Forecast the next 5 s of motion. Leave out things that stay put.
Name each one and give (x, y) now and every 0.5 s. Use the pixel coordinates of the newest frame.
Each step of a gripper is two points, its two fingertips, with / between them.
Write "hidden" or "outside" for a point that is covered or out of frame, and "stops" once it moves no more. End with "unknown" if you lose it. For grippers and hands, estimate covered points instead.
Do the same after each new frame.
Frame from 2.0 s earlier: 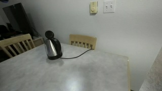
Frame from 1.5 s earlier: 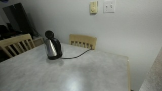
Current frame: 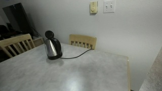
gripper: outside (18, 30)/(8, 26) (35, 30)/(25, 28) (37, 29)/(27, 28) (43, 30)/(34, 28) (48, 31)/(40, 30) (49, 28)/(40, 25) (49, 27)/(40, 22) (49, 31)/(44, 26) (48, 32)/(47, 31) (48, 32)/(48, 32)

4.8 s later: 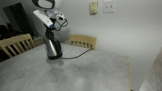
black kettle lid: (49, 35) (49, 35) (49, 35) (49, 36) (49, 37) (49, 38) stops
gripper: (48, 32)/(48, 32) (48, 33)/(48, 33) (48, 35)/(48, 35) (48, 35)/(48, 35) (49, 37)/(49, 37) (49, 38)/(49, 38) (49, 38)/(48, 38) (48, 38)/(48, 38) (48, 38)/(47, 38) (48, 38)/(48, 38) (49, 38)/(49, 38)

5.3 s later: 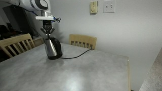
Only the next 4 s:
gripper: (49, 38)/(49, 38) (49, 38)/(49, 38) (49, 39)/(49, 39) (49, 38)/(49, 38) (48, 36)/(48, 36) (48, 32)/(47, 32) (47, 32)/(47, 32) (50, 32)/(43, 32) (50, 32)/(40, 32)

